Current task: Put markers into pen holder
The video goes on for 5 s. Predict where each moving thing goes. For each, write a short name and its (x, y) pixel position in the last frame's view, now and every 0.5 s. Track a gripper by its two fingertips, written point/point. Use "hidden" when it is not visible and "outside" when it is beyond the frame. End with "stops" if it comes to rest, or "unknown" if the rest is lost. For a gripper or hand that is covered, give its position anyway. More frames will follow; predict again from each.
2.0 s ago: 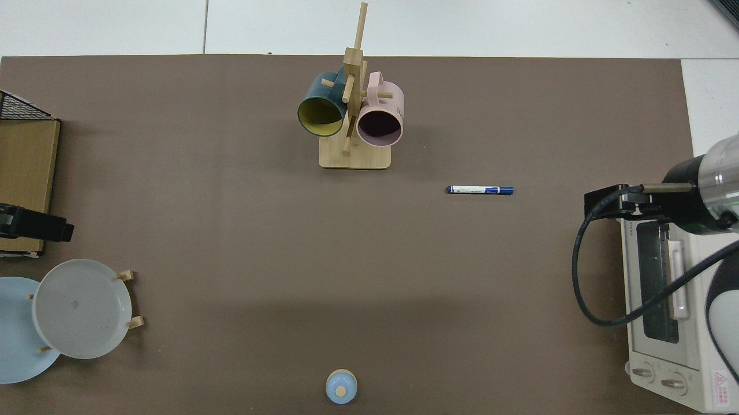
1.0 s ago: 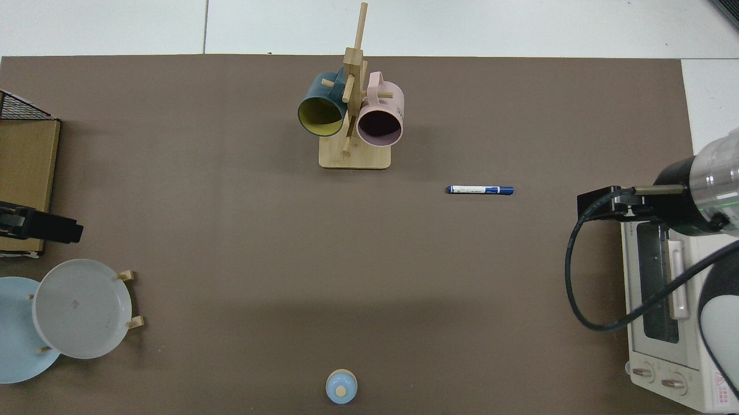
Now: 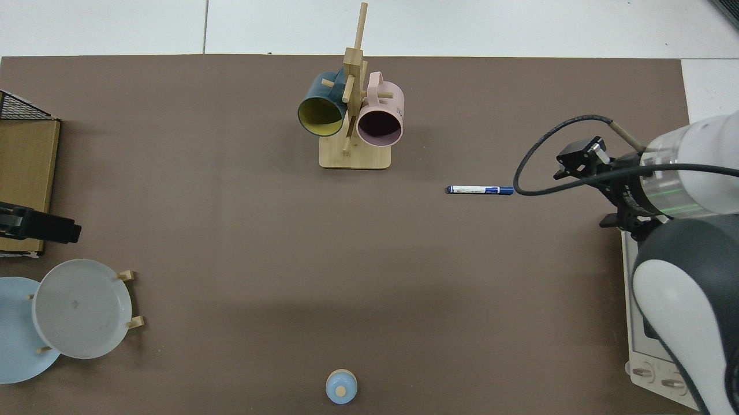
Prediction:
blue and white marker: (480, 190) (480, 190) (480, 190) (480, 190) (480, 190) (480, 190) (479, 190) (481, 192) (493, 188) (473, 209) (420, 235)
robot's left gripper: (74, 233)/(7, 223) (69, 242)/(2, 232) (63, 246)/outside (49, 248)/outside (49, 249)/outside (49, 250)/outside (49, 252)/outside (50, 259)/outside (51, 261)/outside (61, 262)/outside (75, 264)/(14, 244)
robot's right gripper: (574, 224)/(545, 175) (539, 223)/(528, 178) (505, 223)/(499, 181) (490, 216)/(487, 178) (491, 212)/(488, 175) (489, 209)/(487, 179) (488, 202)/(487, 187) (488, 196)/(487, 190) (500, 192)/(499, 185) (480, 219)/(479, 210) (392, 265)/(391, 255)

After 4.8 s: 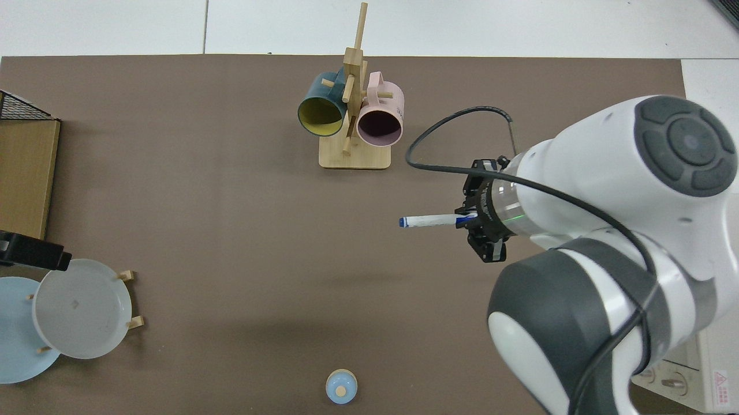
blue and white marker: (449, 220) (385, 252) (335, 270) (322, 271) (325, 269) (327, 267) (327, 267) (327, 265) (327, 263) stops
robot's left gripper: (67, 262)/(1, 251) (89, 267)/(44, 228) (130, 261)/(112, 203) (224, 269)/(211, 209) (285, 282)/(273, 225) (315, 287)/(304, 235) (328, 289)/(318, 245) (327, 282)/(321, 251) (328, 279)/(321, 248) (330, 273)/(324, 247) (330, 266)/(328, 255)
robot's right gripper: (432, 240)/(431, 229) (363, 273)/(361, 263) (341, 276)/(339, 266) (341, 275)/(339, 264) (344, 273)/(342, 262) (347, 270)/(345, 260) (347, 270)/(345, 260) (351, 267)/(349, 257) (354, 264)/(353, 253) stops

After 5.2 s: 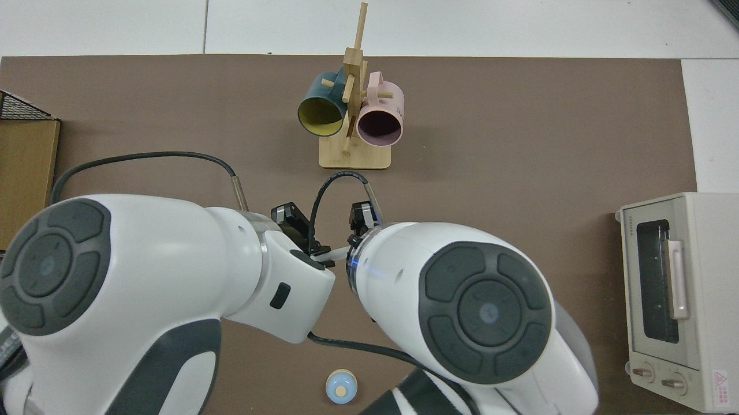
blue and white marker: (326, 257) (321, 231) (260, 202) (217, 197) (169, 199) (112, 196) (58, 190) (38, 188) hidden hidden hidden
robot's left gripper: (328, 263)/(325, 252) (307, 246)/(303, 236) (245, 219)/(240, 209) (199, 212)/(192, 204) (158, 224)/(150, 216) (98, 224)/(88, 215) (0, 212)/outside outside outside outside outside
robot's right gripper: (358, 269)/(354, 244) (437, 257)/(416, 196) (527, 228)/(473, 195) (574, 216)/(512, 215) (598, 224)/(534, 228) (614, 230)/(549, 230) (617, 230)/(552, 230) (618, 230)/(553, 230) (615, 226)/(549, 227) (614, 220)/(548, 222) (620, 218)/(554, 219)

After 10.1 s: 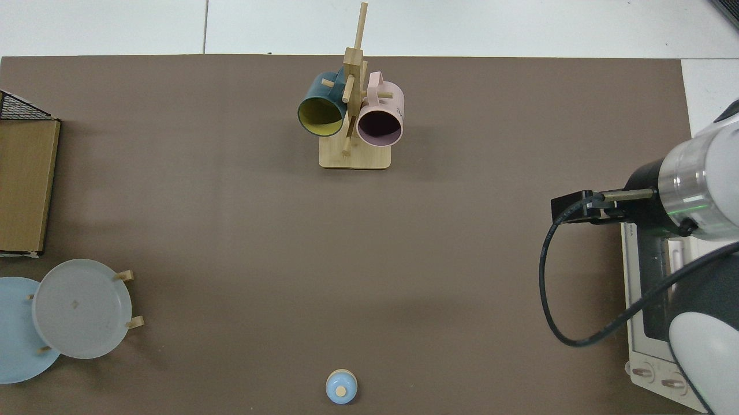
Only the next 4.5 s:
robot's left gripper: outside outside outside outside (20, 237)/outside (26, 232)/outside (61, 230)/outside (74, 232)/(7, 218) (60, 233)/outside (62, 233)/outside

